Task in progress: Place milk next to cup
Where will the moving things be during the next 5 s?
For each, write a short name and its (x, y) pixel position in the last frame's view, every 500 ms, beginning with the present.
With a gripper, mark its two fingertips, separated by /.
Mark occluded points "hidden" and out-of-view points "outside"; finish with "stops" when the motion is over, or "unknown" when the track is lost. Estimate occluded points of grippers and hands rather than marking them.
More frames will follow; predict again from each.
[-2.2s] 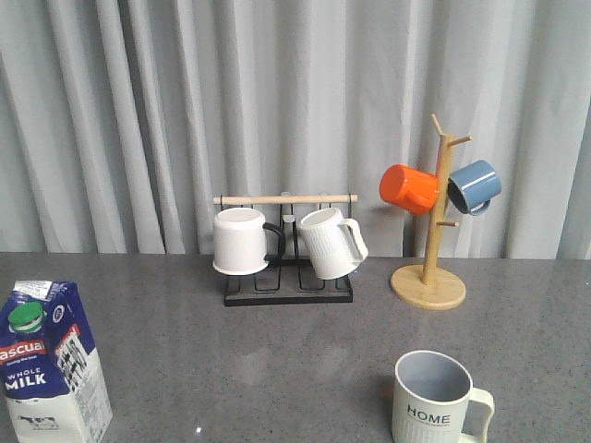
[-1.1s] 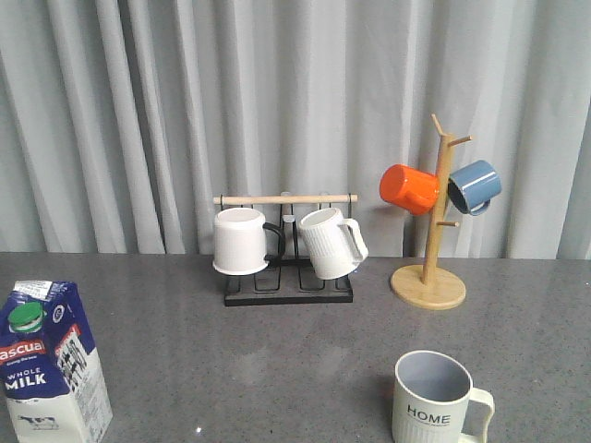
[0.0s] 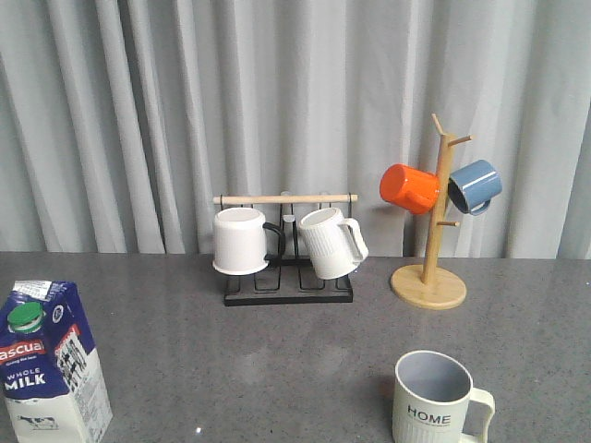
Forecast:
white HOME mug: (437, 403) (437, 403) (437, 403) (437, 403) (435, 402) (420, 395) (393, 383) (339, 390) (303, 399) (297, 405) (290, 412)
robot's right gripper: outside outside outside outside (488, 439)/(521, 438) (447, 423)/(473, 418) (430, 400)/(432, 399) (341, 367)/(343, 366) (325, 413)/(334, 408) (329, 430)/(354, 416) outside

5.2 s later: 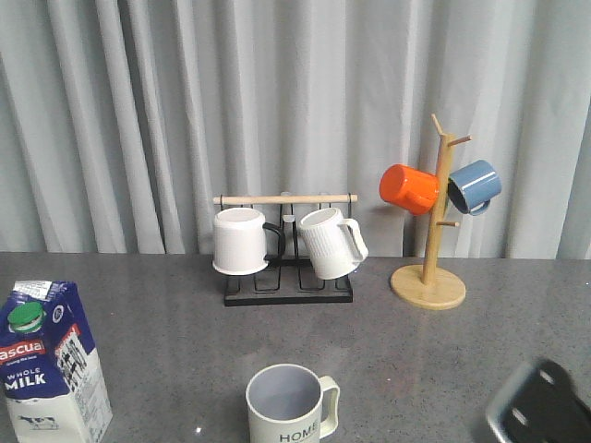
blue and white milk carton: (53, 368) (53, 368) (53, 368) (53, 368) (53, 368) (53, 368) (53, 368) (142, 291) (168, 327) (190, 353) (198, 362)
robot's left gripper: outside outside outside outside/(2, 268) outside/(36, 299) (3, 332)/(56, 328) (18, 345)/(53, 342) (108, 265)/(132, 257) (154, 289)/(179, 287) (182, 325)/(208, 327) (183, 328)/(209, 331)

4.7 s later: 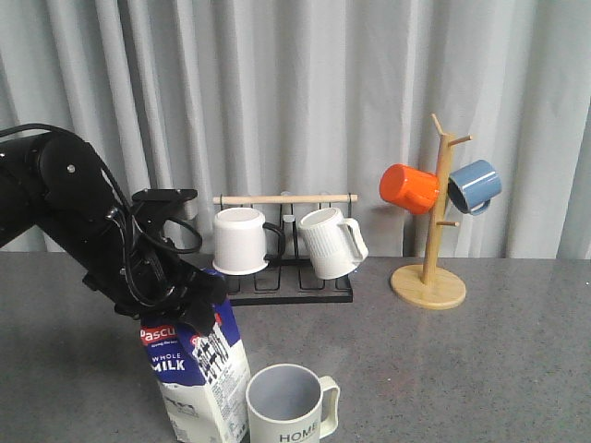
robot's left gripper: (183, 328)/(209, 331) (181, 327)/(214, 332) (174, 316)/(217, 322) (100, 212)/(118, 216) outside outside outside outside outside outside outside

